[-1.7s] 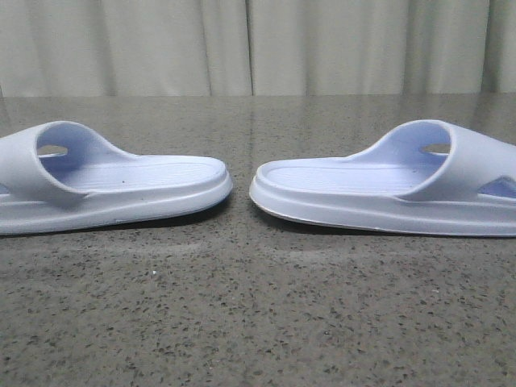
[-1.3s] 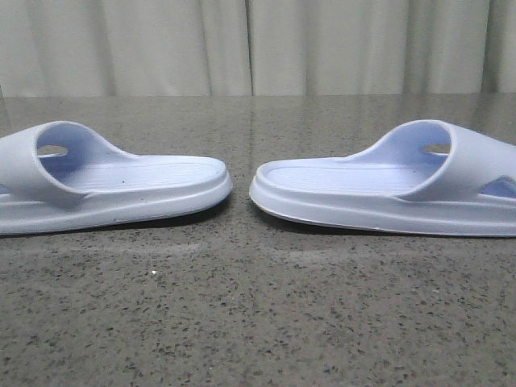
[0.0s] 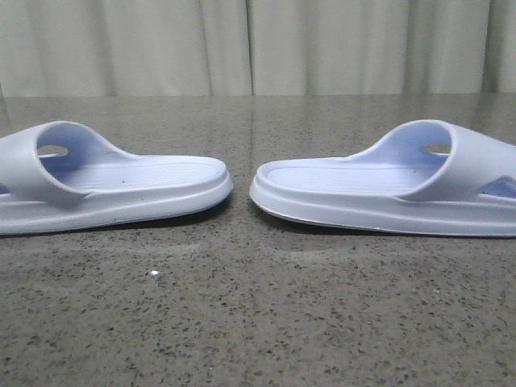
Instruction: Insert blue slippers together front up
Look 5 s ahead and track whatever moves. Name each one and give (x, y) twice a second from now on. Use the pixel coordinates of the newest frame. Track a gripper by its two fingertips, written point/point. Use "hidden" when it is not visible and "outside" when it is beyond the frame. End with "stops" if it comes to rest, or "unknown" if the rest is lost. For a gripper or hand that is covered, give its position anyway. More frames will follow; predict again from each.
light blue slipper: (98, 185) (101, 184) (103, 178) (104, 144) (107, 94) (110, 43) (111, 34) (112, 36) (112, 36) (112, 36) (116, 45)
light blue slipper: (400, 186) (400, 186) (400, 186) (400, 186) (400, 186) (400, 186) (400, 186) (400, 186) (400, 183) (410, 105) (410, 28)

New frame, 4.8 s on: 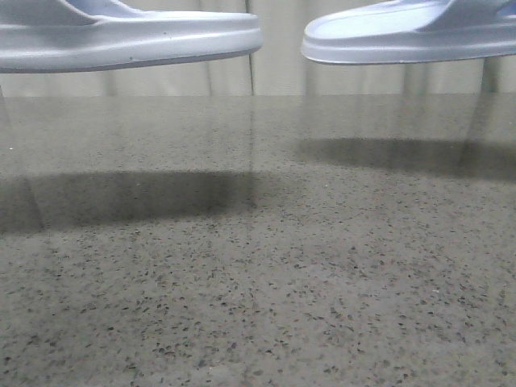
light blue slipper: (112, 36) (122, 59) (131, 82) (153, 81) (147, 85) (145, 102) (146, 103) (149, 100) (167, 87) (180, 122) (184, 168)
light blue slipper: (419, 31) (396, 22) (373, 13) (361, 40) (296, 44) (277, 59) (275, 63) (280, 60) (313, 37) (322, 72) (321, 121)
left gripper: outside outside outside outside outside (16, 54)/(2, 92) (16, 54)/(2, 93) (17, 53)/(4, 92) (22, 50)/(12, 91) (42, 89)/(30, 127) (59, 127)/(33, 175)
right gripper: outside outside outside outside (430, 23)/(457, 46) (399, 41)/(427, 62) (383, 46)/(417, 81) (369, 50)/(409, 97) outside outside outside

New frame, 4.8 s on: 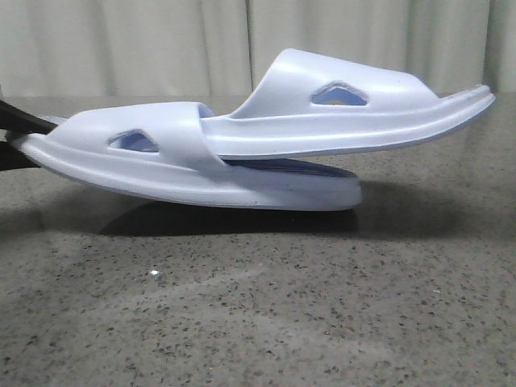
light blue slipper: (185, 161) (182, 178) (181, 189) stops
light blue slipper: (324, 114) (318, 132) (314, 143) stops
left gripper: (60, 128)/(42, 164) (59, 125)/(20, 191) (58, 123)/(6, 207) outside outside outside outside outside outside outside outside

